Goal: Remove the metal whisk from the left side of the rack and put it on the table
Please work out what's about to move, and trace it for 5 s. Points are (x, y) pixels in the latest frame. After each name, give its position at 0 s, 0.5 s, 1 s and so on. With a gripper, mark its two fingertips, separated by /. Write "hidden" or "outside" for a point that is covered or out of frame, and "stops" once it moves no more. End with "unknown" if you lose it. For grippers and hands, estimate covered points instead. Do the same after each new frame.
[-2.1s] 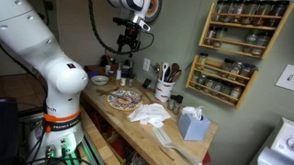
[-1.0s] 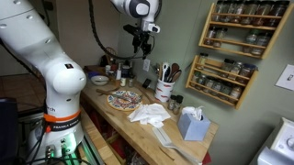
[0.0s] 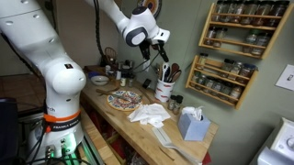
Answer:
gripper: (167, 61)/(162, 53) (167, 61)/(164, 52) (171, 60)/(167, 51) (176, 59)/(173, 50) (178, 61)/(177, 51) (180, 64)/(179, 53) (181, 65)/(180, 54) (187, 68)/(187, 57) (188, 67)/(187, 56) (190, 68)/(190, 56) (192, 65)/(192, 57)

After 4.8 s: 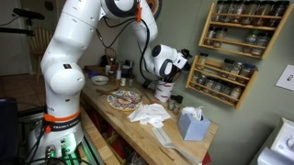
gripper: (191, 67)/(191, 56) (193, 63)/(193, 59) (192, 60)/(192, 60) (191, 60)/(190, 56) (192, 61)/(190, 56) (192, 63)/(190, 57) (193, 63)/(190, 57) (192, 62)/(189, 57) (191, 60)/(189, 57) stops

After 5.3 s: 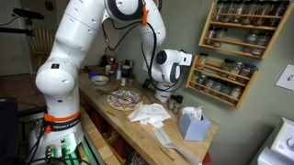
small metal whisk: (185, 74) (185, 74) (185, 74) (184, 74) (184, 74) (184, 74) (183, 74) (183, 74) (179, 74) hidden hidden
gripper: (190, 59)/(190, 58) (190, 58)/(189, 57) (190, 58)/(189, 57) (190, 59)/(189, 58) (191, 58)/(190, 57) (190, 58)/(190, 57) (190, 58)/(189, 57) (189, 57)/(189, 56) (185, 56)/(185, 55) (178, 56)/(177, 56) (170, 60)/(169, 59)

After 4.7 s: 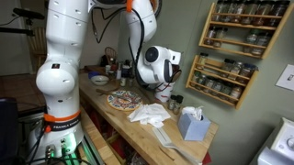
small metal whisk: hidden hidden hidden hidden hidden (165, 111) (164, 116) (162, 122) (162, 126) stops
gripper: (174, 58)/(174, 57) (167, 65)/(167, 64) (166, 79)/(165, 79) (169, 93)/(168, 92) (167, 102)/(166, 102) (168, 110)/(167, 109) (165, 115)/(164, 114) (162, 121)/(161, 120) (162, 126)/(162, 125) (164, 128)/(162, 124) (169, 129)/(161, 120)

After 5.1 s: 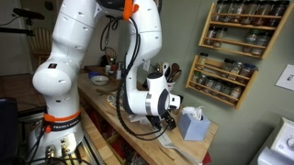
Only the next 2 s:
gripper: (171, 128)/(163, 118) (163, 124)/(154, 114) (165, 123)/(157, 113) (168, 113)/(159, 103) (178, 91)/(167, 84)

